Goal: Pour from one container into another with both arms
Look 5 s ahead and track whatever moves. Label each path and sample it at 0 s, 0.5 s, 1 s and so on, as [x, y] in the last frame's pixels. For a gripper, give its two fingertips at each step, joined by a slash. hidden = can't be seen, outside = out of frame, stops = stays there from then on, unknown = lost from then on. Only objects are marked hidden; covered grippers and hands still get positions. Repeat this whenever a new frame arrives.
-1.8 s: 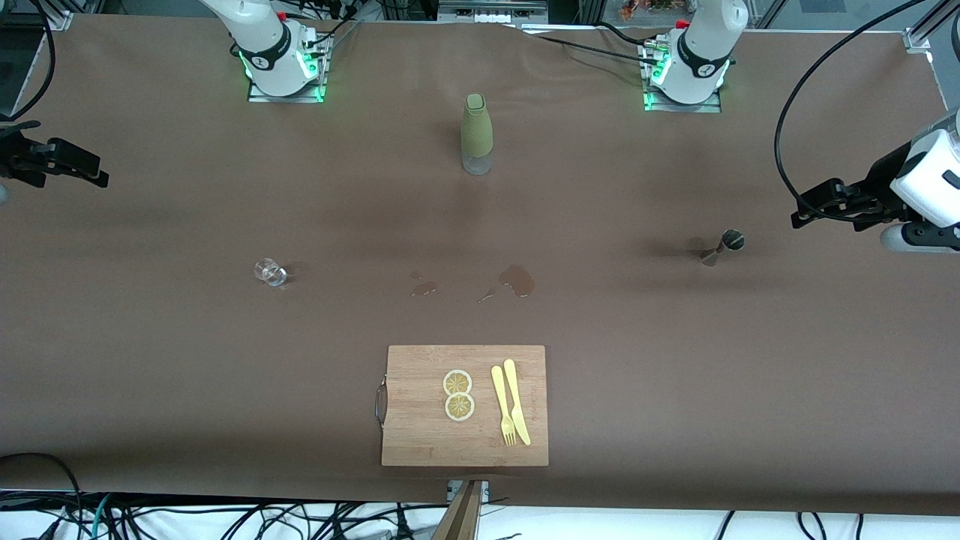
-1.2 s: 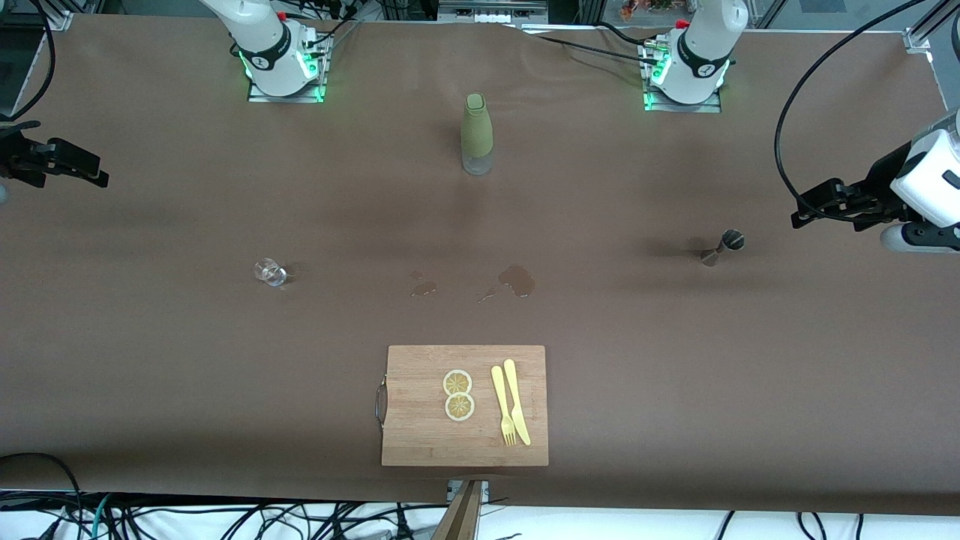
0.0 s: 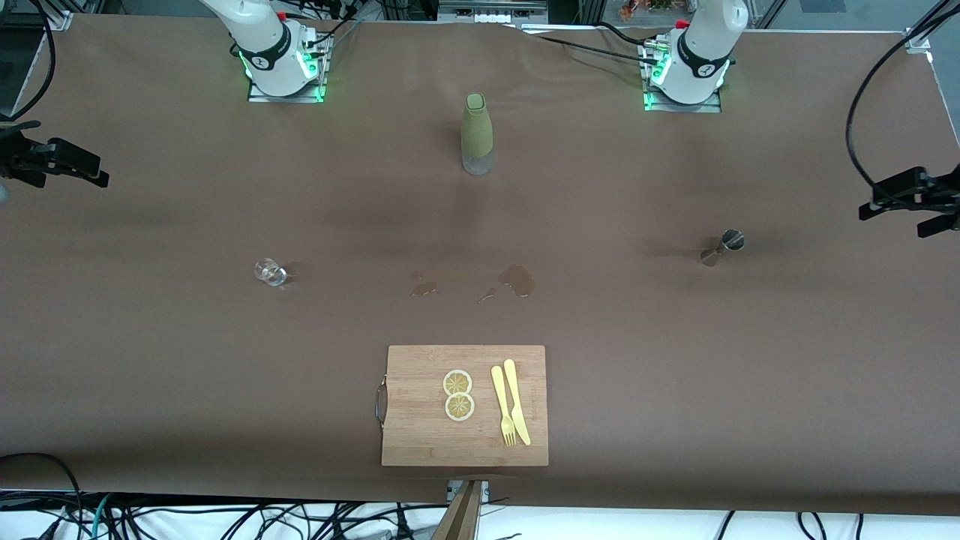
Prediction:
robot's left gripper: [862, 215]/[916, 230] [884, 201]/[918, 236] [854, 199]/[870, 243] [810, 211]/[817, 256] [764, 223]/[770, 262] [731, 232]/[736, 269] [721, 237]/[726, 274] [720, 239]/[724, 275] [716, 242]/[718, 269] [715, 240]/[718, 266] [715, 241]/[716, 260]
robot's right gripper: [45, 182]/[103, 182] [55, 177]/[112, 176] [44, 191]/[90, 170] [84, 219]/[112, 184] [138, 248]/[147, 207] [182, 281]/[186, 239] [229, 297]/[236, 259] [264, 295]/[270, 259] [281, 296]/[286, 260] [285, 294]/[289, 262] [292, 284]/[293, 270]

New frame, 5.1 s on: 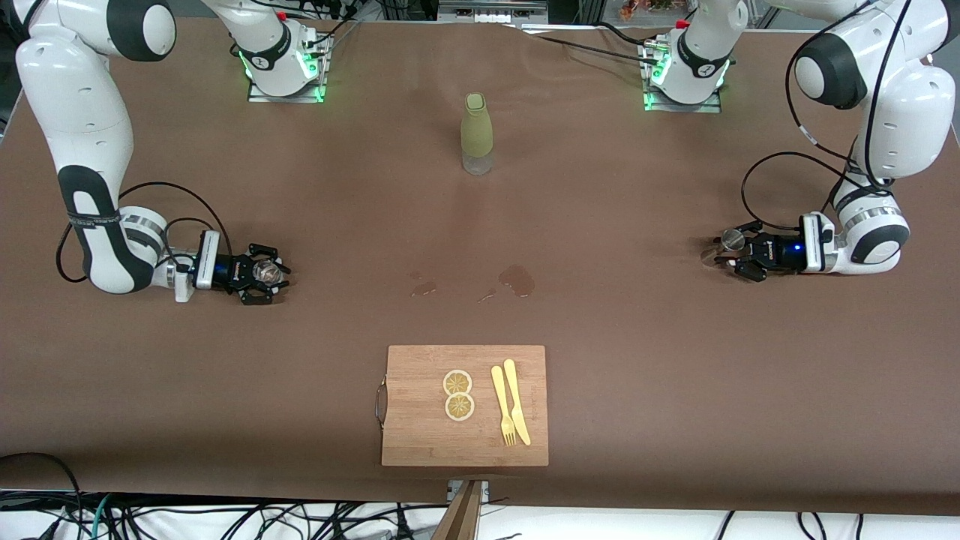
small clear glass cup: [269, 273] [270, 276] [263, 279] [295, 265] [330, 253] [376, 238] [405, 231] [405, 232] [405, 232] [412, 235] [421, 237]
metal jigger: [723, 247] [723, 247] [710, 250] [629, 280] [550, 295] [489, 282] [451, 261] [446, 259] stops
robot's left gripper: [715, 241]/[716, 259] [714, 245]/[714, 253] [704, 248]/[703, 256] [627, 282]/[627, 291] [542, 293]/[543, 302] [486, 280]/[486, 289] [447, 259]/[446, 268] [440, 258]/[439, 266] stops
robot's right gripper: [292, 284]/[294, 271] [296, 284]/[297, 274] [289, 287]/[291, 277] [316, 274]/[317, 263] [357, 260]/[358, 249] [399, 250]/[400, 239] [428, 244]/[430, 233] [427, 243]/[428, 234] stops

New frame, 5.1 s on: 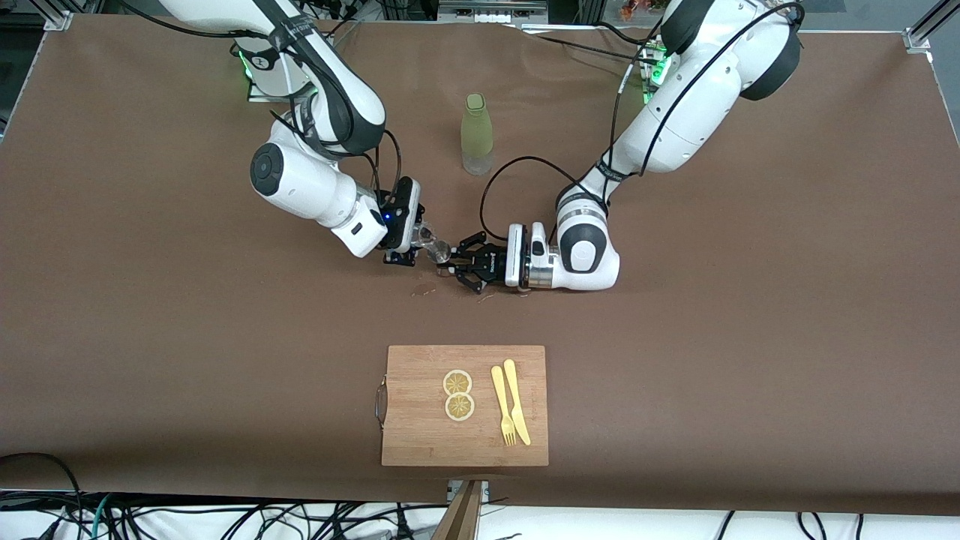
small clear glass cup: [423, 237] [422, 239] [423, 239] [424, 239] [392, 239] [329, 240] [303, 246] [289, 253] [284, 259] [277, 263] [276, 264]
metal jigger: [441, 258] [441, 258] [444, 261] [447, 264] [467, 270] [503, 278] [576, 269] [661, 254] [715, 236] [726, 234] [730, 234]
robot's left gripper: [438, 257]/[437, 265] [437, 257]/[437, 265] [439, 259]/[438, 267] [440, 259]/[439, 268] [450, 271]/[450, 280] [489, 280]/[489, 288] [567, 277]/[567, 286] [660, 258]/[660, 266] [709, 235]/[709, 244] [721, 231]/[721, 239] [721, 234]/[721, 242]
robot's right gripper: [425, 248]/[426, 240] [425, 250]/[427, 241] [425, 252]/[427, 243] [435, 251]/[437, 242] [429, 252]/[430, 242] [360, 249]/[360, 239] [314, 251]/[313, 242] [310, 256]/[310, 248] [310, 266]/[309, 258] [299, 278]/[299, 256] [276, 283]/[277, 248]

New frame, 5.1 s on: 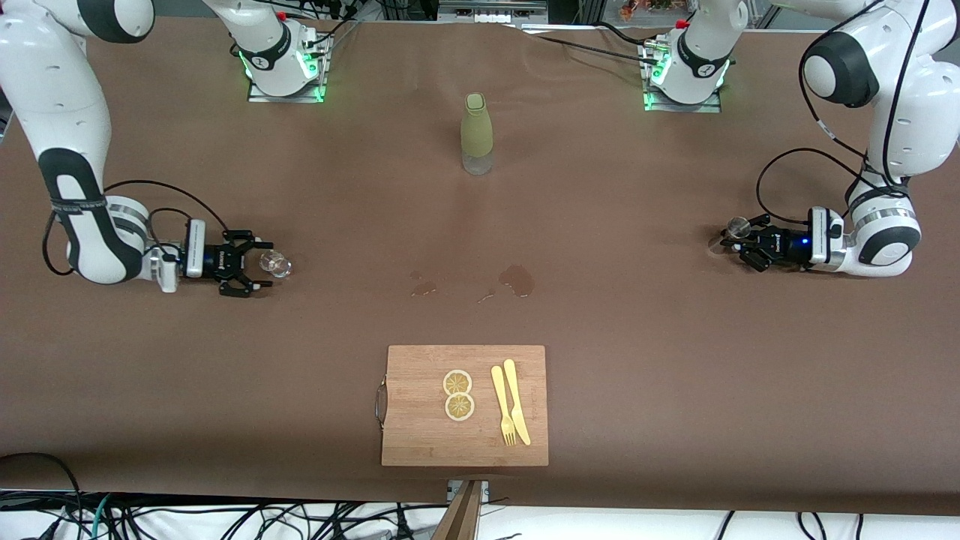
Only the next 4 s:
robot's left gripper: [721, 234]/[721, 242] [725, 231]/[725, 249] [758, 226]/[754, 264] [789, 248]/[786, 288] [774, 285]/[796, 310] [803, 267]/[850, 289] [823, 240]/[877, 246] [817, 200]/[879, 205] [811, 192]/[872, 196]
robot's right gripper: [270, 282]/[271, 247] [229, 275]/[231, 236] [183, 262]/[193, 220] [148, 241]/[170, 205] [86, 210]/[128, 188] [111, 199]/[164, 198] [45, 173]/[106, 177] stops

